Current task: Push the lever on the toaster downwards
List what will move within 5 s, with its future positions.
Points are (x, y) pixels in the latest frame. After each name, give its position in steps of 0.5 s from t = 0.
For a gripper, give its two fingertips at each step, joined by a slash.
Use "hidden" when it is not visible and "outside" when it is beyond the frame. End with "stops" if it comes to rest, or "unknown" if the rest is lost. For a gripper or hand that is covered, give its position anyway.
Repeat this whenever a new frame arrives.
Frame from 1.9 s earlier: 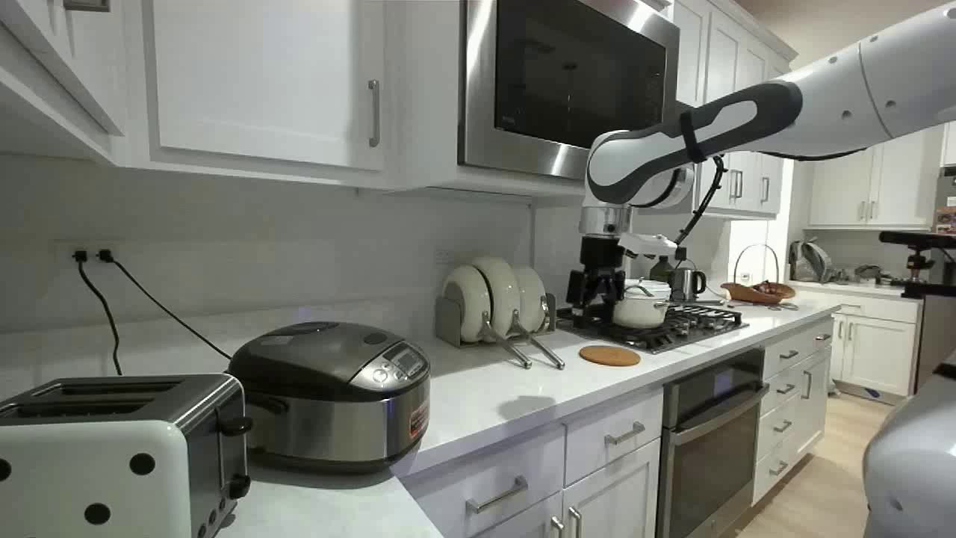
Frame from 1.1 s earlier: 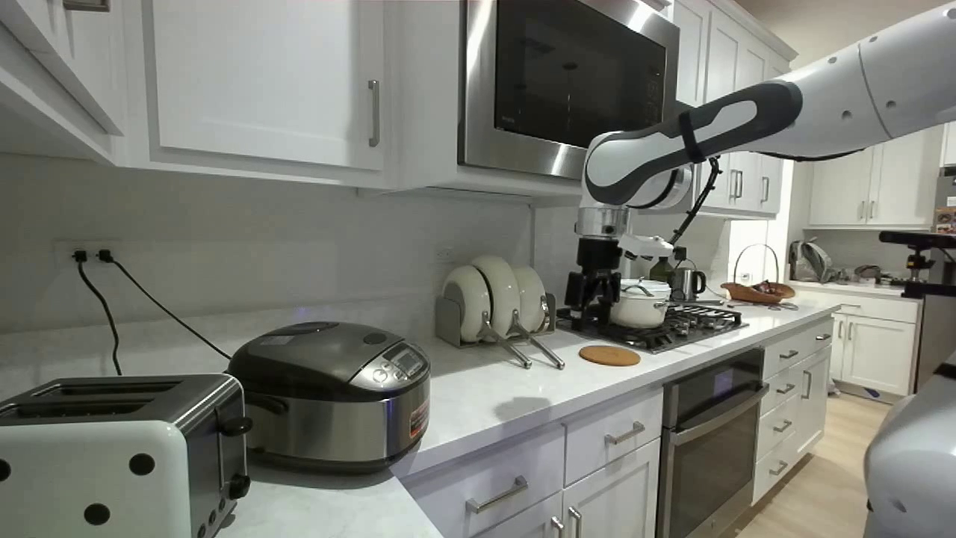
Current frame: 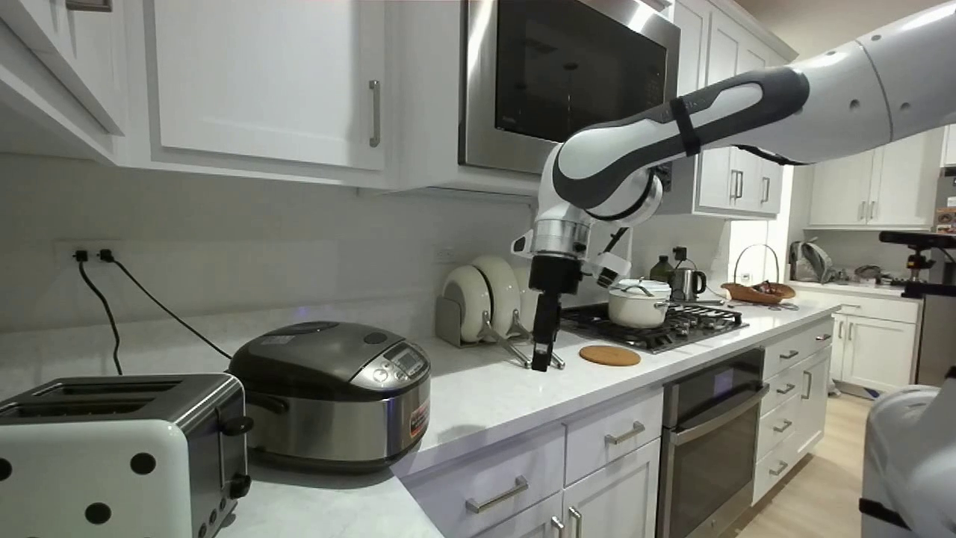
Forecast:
gripper: (542, 364)/(538, 370) (505, 380)/(509, 389) (481, 374)/(490, 381) (478, 366)/(495, 374) (482, 374)/(503, 386) (480, 376)/(502, 390) (404, 411)/(428, 462) (340, 389)/(334, 454) (317, 375)/(294, 430) (289, 377)/(255, 430) (278, 371)/(238, 419)

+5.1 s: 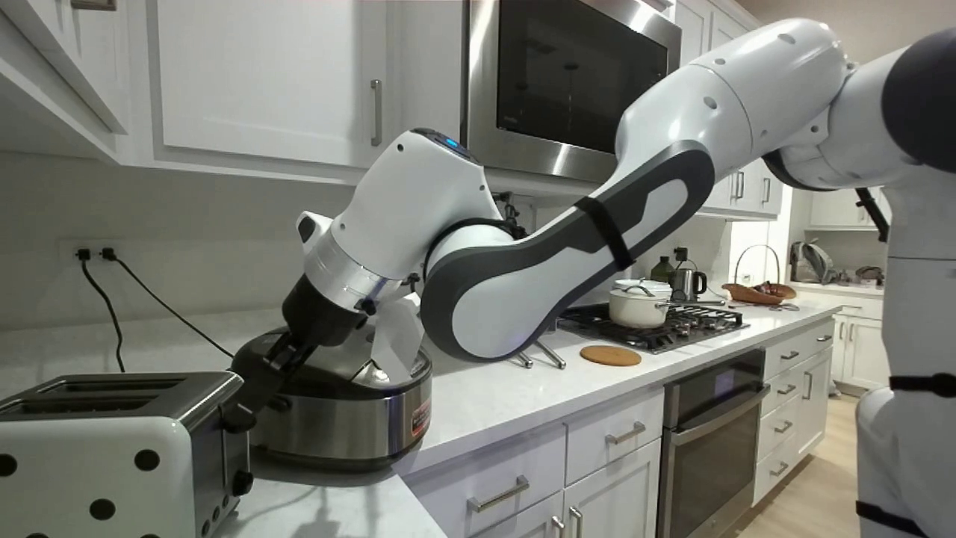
black toaster lever: (237, 424) (237, 424) (237, 424) (237, 424) (237, 424) (237, 424) (237, 424) (238, 425) (239, 433) (239, 450) (239, 464)
gripper: (275, 373)/(239, 415) (265, 388)/(253, 401) (248, 410)/(247, 411) (234, 407)/(234, 407) (232, 411)/(231, 411) (227, 414)/(227, 415) (228, 413)/(228, 414) (232, 411)/(231, 411) (232, 420)/(232, 420) (233, 439)/(233, 440) (234, 459)/(234, 459)

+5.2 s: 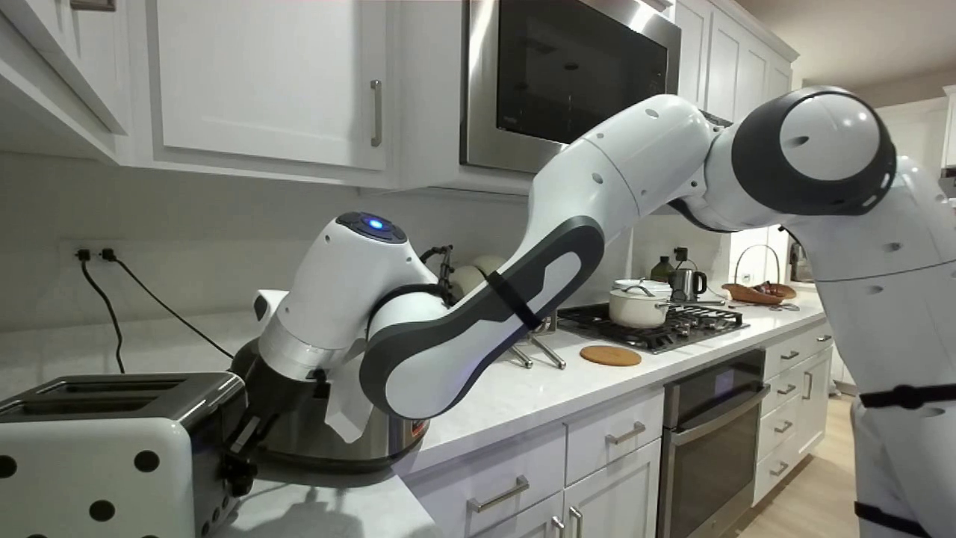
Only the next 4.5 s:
gripper: (234, 460)/(233, 461) (234, 465)/(234, 466) (234, 467)/(233, 467) (232, 465)/(231, 466) (226, 451)/(225, 452) (209, 404)/(208, 404) (209, 355)/(189, 377) (270, 325)/(231, 374) (350, 314)/(317, 360) (410, 283)/(380, 316)

